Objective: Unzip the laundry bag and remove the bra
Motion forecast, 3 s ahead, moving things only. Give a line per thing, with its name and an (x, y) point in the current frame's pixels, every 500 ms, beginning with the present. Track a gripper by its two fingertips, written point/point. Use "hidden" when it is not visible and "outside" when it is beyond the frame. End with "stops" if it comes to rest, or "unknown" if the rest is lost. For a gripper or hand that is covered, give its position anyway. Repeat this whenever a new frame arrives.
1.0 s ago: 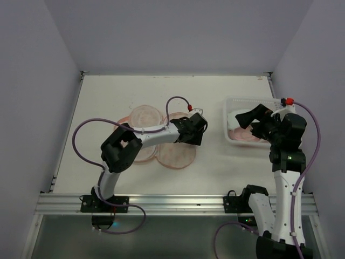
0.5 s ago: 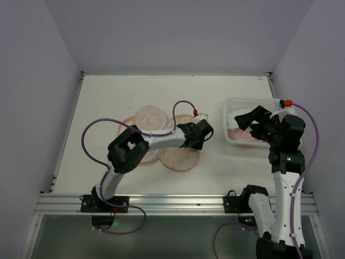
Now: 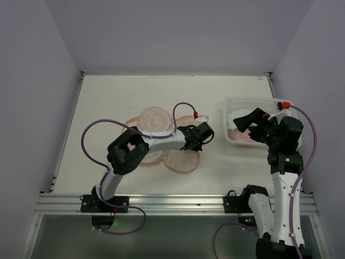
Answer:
peach floral laundry bag: (167, 140) (173, 135) (168, 135) (161, 139) stops
robot's left gripper: (196, 146)/(196, 146) (197, 128)/(197, 128) (166, 127)/(166, 127) (145, 134)/(152, 133) (120, 127)/(137, 122) (78, 93)/(102, 85) (47, 88)/(75, 79)
robot's right gripper: (235, 120)/(248, 127) (235, 120)/(248, 127) (233, 122)/(248, 127) (231, 123)/(246, 127) (235, 119)/(251, 123) (270, 106)/(297, 106) (296, 118)/(331, 119)

